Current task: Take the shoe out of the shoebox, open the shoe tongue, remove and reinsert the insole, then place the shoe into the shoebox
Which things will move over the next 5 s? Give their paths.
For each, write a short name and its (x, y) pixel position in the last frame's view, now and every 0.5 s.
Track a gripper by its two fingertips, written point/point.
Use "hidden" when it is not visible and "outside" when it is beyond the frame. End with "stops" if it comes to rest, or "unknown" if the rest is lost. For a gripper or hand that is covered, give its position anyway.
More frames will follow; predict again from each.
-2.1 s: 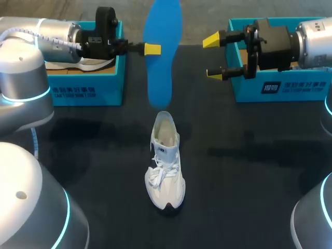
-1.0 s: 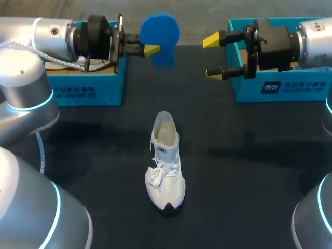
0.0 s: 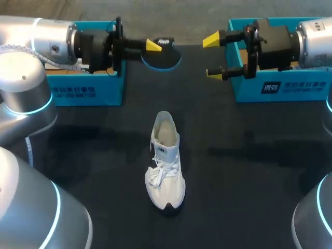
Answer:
black and blue insole: (161, 55) (166, 58) (167, 59) (171, 58) (173, 57) (174, 56) (175, 54) (178, 59) (184, 58) (186, 52) (182, 48)
robot's left gripper: (161, 50)/(161, 52) (166, 56)/(166, 57) (166, 55)/(166, 56) (170, 54)/(170, 55) (172, 53)/(172, 55) (174, 53)/(174, 55) (174, 50)/(175, 53) (170, 42)/(171, 63) (153, 49)/(154, 72) (137, 61)/(135, 81) (134, 60)/(132, 80)
robot's right gripper: (203, 46)/(207, 71) (203, 46)/(207, 71) (192, 48)/(197, 73) (176, 45)/(182, 71) (171, 55)/(174, 68) (171, 62)/(172, 65) (173, 65)/(173, 66) (175, 65)/(175, 66) (182, 63)/(182, 64) (184, 60)/(184, 61) (179, 57)/(180, 58)

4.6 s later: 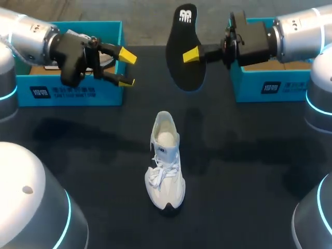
black and blue insole: (186, 51) (181, 48) (179, 46) (179, 46) (179, 47) (179, 49) (177, 52) (177, 52) (173, 48) (164, 51) (161, 57)
robot's left gripper: (134, 61)/(133, 81) (134, 60)/(132, 80) (134, 60)/(132, 80) (134, 60)/(132, 80) (134, 60)/(132, 80) (127, 66)/(124, 86) (126, 74)/(123, 93) (125, 79)/(121, 98) (122, 77)/(119, 96) (122, 80)/(118, 99) (123, 84)/(119, 102)
robot's right gripper: (183, 59)/(184, 60) (178, 56)/(179, 57) (177, 55)/(177, 56) (177, 55)/(177, 56) (177, 55)/(177, 56) (178, 57)/(178, 58) (175, 65)/(175, 66) (175, 64)/(175, 64) (172, 63)/(173, 63) (163, 71)/(163, 71) (160, 76)/(160, 75)

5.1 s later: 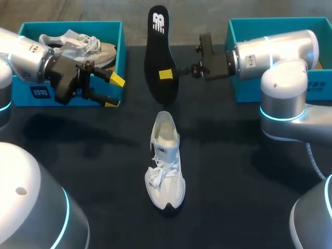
black and blue insole: (161, 58) (161, 59) (162, 66) (160, 72) (160, 73) (161, 73) (161, 73) (161, 74) (159, 77) (157, 84) (157, 87)
robot's left gripper: (123, 85)/(118, 103) (125, 85)/(119, 103) (132, 88)/(126, 107) (133, 87)/(127, 107) (133, 87)/(127, 107) (133, 87)/(127, 107) (133, 87)/(127, 107) (131, 89)/(125, 112) (128, 95)/(120, 119) stops
robot's right gripper: (160, 75)/(160, 75) (161, 79)/(161, 78) (162, 88)/(162, 88) (158, 93)/(158, 93) (160, 94)/(160, 93) (160, 93)/(160, 93) (160, 93)/(160, 93) (160, 95)/(160, 94) (158, 98)/(158, 98) (156, 107)/(156, 106) (155, 107)/(155, 106)

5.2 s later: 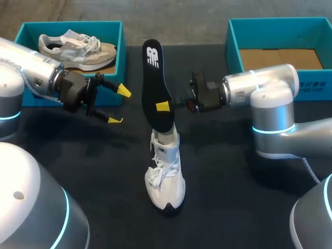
black and blue insole: (158, 88) (159, 92) (160, 96) (160, 96) (160, 94) (161, 97) (162, 101) (162, 107) (163, 112) stops
robot's left gripper: (129, 96)/(122, 119) (130, 96)/(122, 118) (132, 96)/(124, 118) (136, 92)/(127, 113) (137, 94)/(127, 115) (140, 93)/(130, 114) (141, 93)/(132, 114) (145, 93)/(135, 114) stops
robot's right gripper: (157, 108)/(157, 107) (160, 112)/(160, 112) (159, 115)/(159, 114) (158, 115)/(158, 114) (159, 113)/(159, 112) (160, 115)/(160, 115) (161, 118)/(161, 118) (161, 125)/(161, 125) (161, 130)/(161, 130) (161, 135)/(161, 134) (160, 135)/(162, 132)

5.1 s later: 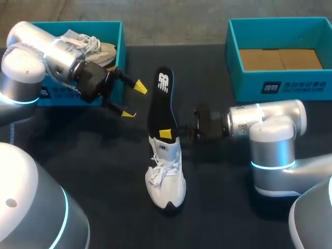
black and blue insole: (163, 114) (163, 114) (162, 112) (163, 115) (164, 121) (165, 121) (165, 121) (165, 124) (165, 127) (166, 130) (165, 131)
robot's right gripper: (160, 134)/(161, 131) (158, 128)/(159, 124) (157, 120)/(157, 120) (158, 126)/(158, 125) (159, 132)/(159, 132) (157, 133)/(158, 130) (156, 126)/(157, 124) (157, 127)/(157, 126) (157, 134)/(157, 134) (154, 131)/(155, 129) (156, 129)/(157, 126)

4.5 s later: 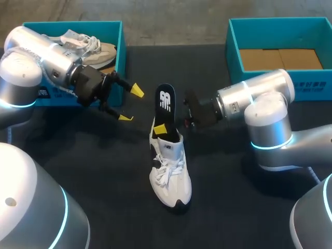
black and blue insole: (166, 130) (165, 131) (165, 132) (165, 137) (165, 139) (165, 140) (165, 143) (165, 145) (166, 147) (166, 150) (167, 153)
robot's right gripper: (154, 131)/(155, 129) (156, 129)/(157, 126) (154, 126)/(155, 125) (156, 134)/(156, 134) (155, 132)/(156, 130) (159, 128)/(160, 126) (158, 131)/(158, 131) (157, 136)/(157, 135) (156, 131)/(158, 129) (159, 130)/(159, 130) (160, 138)/(160, 138)

